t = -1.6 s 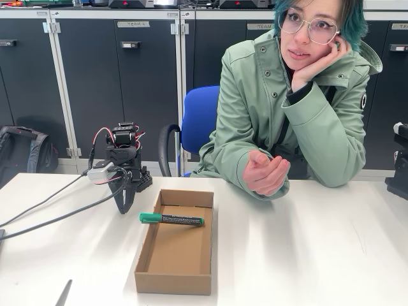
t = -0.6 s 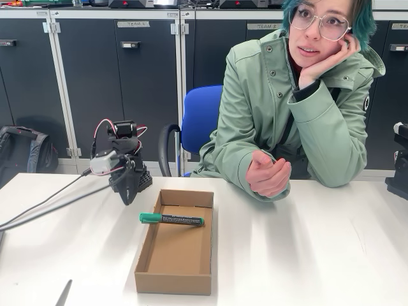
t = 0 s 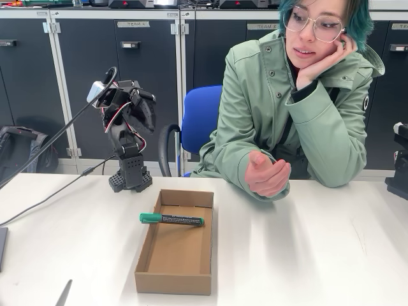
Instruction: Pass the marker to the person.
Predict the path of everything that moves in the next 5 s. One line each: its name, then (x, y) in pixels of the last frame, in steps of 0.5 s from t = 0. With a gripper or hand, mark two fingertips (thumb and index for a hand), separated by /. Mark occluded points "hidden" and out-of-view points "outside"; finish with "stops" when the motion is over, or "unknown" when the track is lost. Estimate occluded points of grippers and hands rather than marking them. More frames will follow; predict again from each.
grey USB hub: (1, 249) (7, 246) (11, 244) (6, 246) (6, 246) (6, 246) (6, 246) (2, 248) stops
hand on the left: (263, 159)/(283, 161) (247, 169)/(286, 171) (234, 175)/(288, 179) (233, 173)/(288, 179) stops
hand on the right: (337, 43)/(342, 34) (332, 43)/(338, 35) (327, 43)/(334, 36) stops
gripper: (157, 132)/(157, 132) (190, 130)/(190, 130) (188, 156)/(189, 156) (171, 181)/(172, 181) (174, 197)/(179, 195) (173, 204)/(185, 198) (171, 206)/(185, 200) (158, 215)/(172, 213) (175, 204)/(190, 200) (165, 206)/(176, 210) (156, 213)/(164, 219)

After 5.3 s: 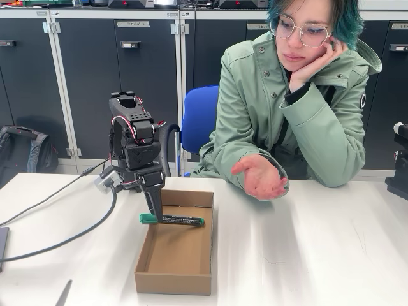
green and black marker: (171, 220) (177, 226) (177, 226) (178, 226) (177, 226) (177, 226) (178, 221) (181, 203) (188, 175) (193, 150) (207, 123)
gripper: (152, 217)/(158, 225) (158, 223)/(162, 230) (159, 224)/(163, 229) (156, 228)/(160, 234) (155, 229)/(157, 232) (155, 229)/(157, 231) (158, 223)/(159, 225) (165, 200)/(167, 202) (173, 172)/(176, 172) (178, 150)/(180, 148) (192, 113)/(194, 108)

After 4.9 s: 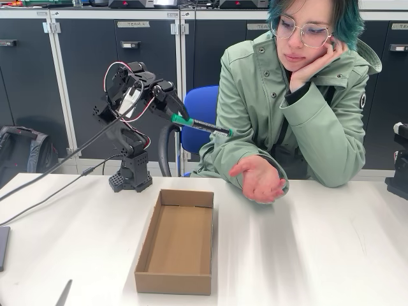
green and black marker: (201, 126) (222, 115) (242, 104) (250, 117) (249, 143) (258, 148) (267, 147) (262, 159) (258, 169) (266, 170) (274, 172)
grey USB hub: (2, 248) (11, 245) (19, 242) (21, 241) (17, 242) (15, 243) (15, 243) (11, 244) (6, 246) stops
hand on the left: (230, 175)/(284, 181) (230, 175)/(284, 180) (230, 175)/(284, 179) (229, 175)/(284, 180) (229, 176)/(285, 181) (229, 176)/(286, 181) (229, 176)/(286, 181) (228, 176)/(285, 181) (229, 176)/(285, 181) (252, 171)/(289, 178) (274, 166)/(292, 175)
gripper: (187, 127)/(190, 122) (204, 91)/(206, 84) (228, 77)/(230, 70) (232, 116)/(236, 109) (229, 143)/(234, 136) (243, 145)/(246, 139) (250, 146)/(253, 140) (241, 162)/(244, 158) (238, 165)/(247, 154) (237, 165)/(250, 149) (237, 156)/(240, 151)

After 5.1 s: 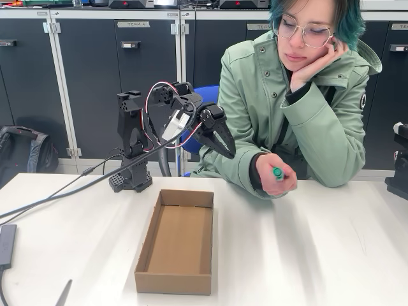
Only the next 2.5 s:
green and black marker: (276, 172) (300, 180) (198, 182) (188, 199) (179, 216) (170, 233)
hand on the left: (280, 164)/(293, 175) (307, 174)/(316, 200) (172, 178)/(191, 191) (235, 181)/(253, 194) (298, 184)/(315, 197) (361, 187)/(377, 201)
hand on the right: (328, 45)/(333, 37) (336, 43)/(342, 36) (342, 43)/(348, 36) (340, 42)/(346, 35) (339, 41)/(344, 34) (337, 40)/(342, 32)
gripper: (236, 156)/(236, 156) (227, 164)/(227, 164) stops

